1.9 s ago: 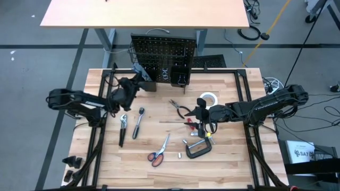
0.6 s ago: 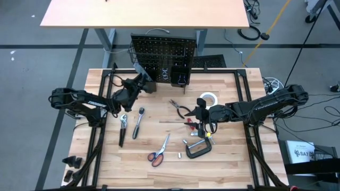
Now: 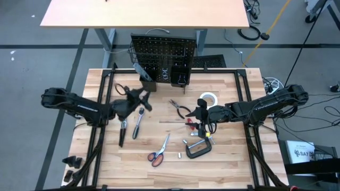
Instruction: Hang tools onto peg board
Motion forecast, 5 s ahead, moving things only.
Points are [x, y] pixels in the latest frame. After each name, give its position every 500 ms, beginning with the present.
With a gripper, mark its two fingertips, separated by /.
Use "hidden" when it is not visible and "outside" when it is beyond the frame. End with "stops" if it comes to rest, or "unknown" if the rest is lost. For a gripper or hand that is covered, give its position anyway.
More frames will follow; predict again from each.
ratchet socket wrench: [138, 124] [138, 124] [138, 124] [138, 123] [138, 123] [138, 122] [142, 119] [150, 122] [160, 129] [165, 132] [169, 133]
robot's left gripper: [148, 88]/[152, 91] [144, 112]/[148, 115] [138, 114]/[142, 117] [137, 117]/[141, 121] [139, 117]/[143, 120] [142, 118]/[142, 119] [145, 117]/[146, 117] [160, 122]/[160, 123] [167, 129]/[167, 130] [170, 132]/[170, 133] [172, 133]/[172, 133]
robot's right gripper: [185, 124]/[186, 117] [185, 124]/[186, 117] [183, 126]/[184, 120] [183, 126]/[184, 120] [183, 127]/[184, 120] [183, 127]/[184, 120] [183, 127]/[184, 120] [181, 126]/[181, 120] [177, 128]/[177, 128] stops

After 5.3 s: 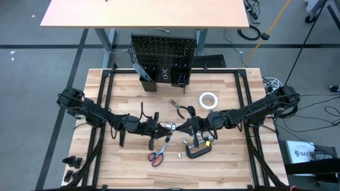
ratchet socket wrench: [171, 133] [171, 133] [171, 133] [171, 130] [162, 114] [142, 88] [132, 77] [134, 70] [139, 72] [144, 74] hidden
robot's left gripper: [172, 133]/[172, 133] [172, 133]/[172, 133] [172, 132]/[172, 133] [172, 132]/[172, 133] [162, 107]/[162, 108] [141, 86]/[142, 86] [134, 75]/[134, 75] [134, 68]/[134, 68] [140, 70]/[140, 70] [144, 70]/[145, 70] [145, 72]/[149, 74]
robot's right gripper: [175, 128]/[175, 128] [173, 127]/[173, 127] [173, 126]/[173, 126] [174, 125]/[174, 125] [190, 120]/[190, 120] stops

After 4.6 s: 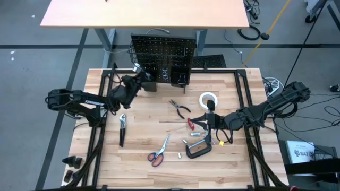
ratchet socket wrench: [144, 74] hidden hidden hidden hidden hidden [147, 81] stops
robot's left gripper: [145, 71]/[146, 71] [146, 73]/[150, 75] [154, 74]/[159, 77] [155, 69]/[159, 72] [155, 68]/[159, 72] [154, 76]/[158, 81] [149, 100]/[151, 105] [133, 117]/[137, 120] [125, 126]/[130, 129] [119, 126]/[124, 128] [121, 124]/[126, 126]

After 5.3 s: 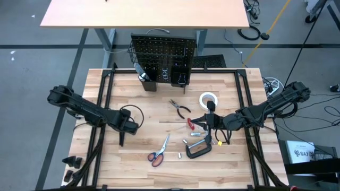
black-handled groove joint pliers: [123, 131] [124, 131] [128, 130] [144, 123] [155, 131] [161, 142] [166, 143] [170, 143] [172, 140] [174, 137] [174, 134]
robot's left gripper: [121, 124]/[126, 126] [123, 125]/[127, 128] [132, 126]/[133, 127] [150, 125]/[150, 126] [160, 131]/[160, 132] [165, 142]/[165, 143] [164, 142]/[164, 143] [170, 145]/[169, 145] [171, 142]/[171, 143] [173, 137]/[173, 138] [174, 128]/[172, 135]
robot's right gripper: [191, 121]/[191, 121] [191, 121]/[191, 121] [191, 121]/[191, 121] [191, 121]/[191, 121] [190, 126]/[190, 126] [179, 133]/[179, 133] [181, 140]/[180, 133] [178, 144]/[176, 133] [175, 141]/[173, 130] [174, 137]/[173, 132] [173, 133]/[173, 132]

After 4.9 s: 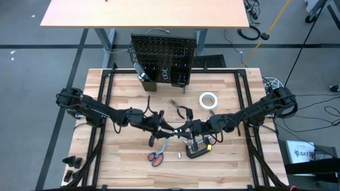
black-handled groove joint pliers: [173, 135] [179, 129] [179, 129] [177, 131] [176, 130] [176, 128] [177, 125] [169, 111] [157, 91] [152, 83] [153, 84]
robot's left gripper: [175, 130]/[174, 135] [164, 121]/[162, 130] [175, 125]/[173, 133] [181, 124]/[180, 133] [183, 124]/[182, 133] [183, 123]/[182, 131] [183, 123]/[183, 124] [178, 111]/[179, 113] [161, 85]/[162, 87] [158, 78]/[159, 79] [160, 81]/[161, 82]
robot's right gripper: [173, 133]/[173, 132] [181, 128]/[181, 127] [179, 127]/[179, 126] [176, 127]/[176, 126] [175, 126]/[175, 125] [175, 126]/[175, 125] [175, 127]/[175, 122] [192, 125]/[191, 119] stops

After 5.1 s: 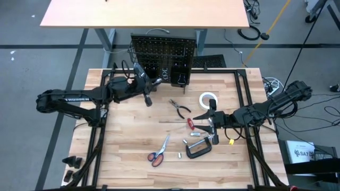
black-handled groove joint pliers: [153, 85] [151, 84] [155, 81] [157, 79] [157, 78] stops
robot's left gripper: [160, 80]/[160, 81] [157, 77]/[158, 79] [158, 73]/[159, 75] [162, 71]/[163, 72] [158, 71]/[159, 73] [153, 67]/[159, 71] [152, 67]/[159, 74] [156, 70]/[162, 79] [160, 66]/[165, 75] [160, 70]/[161, 71] [155, 65]/[156, 66]
robot's right gripper: [193, 126]/[193, 119] [193, 126]/[193, 119] [193, 126]/[193, 119] [193, 126]/[193, 120] [193, 126]/[193, 120] [193, 125]/[193, 119] [193, 126]/[193, 119] [190, 124]/[190, 118] [187, 122]/[187, 116] stops

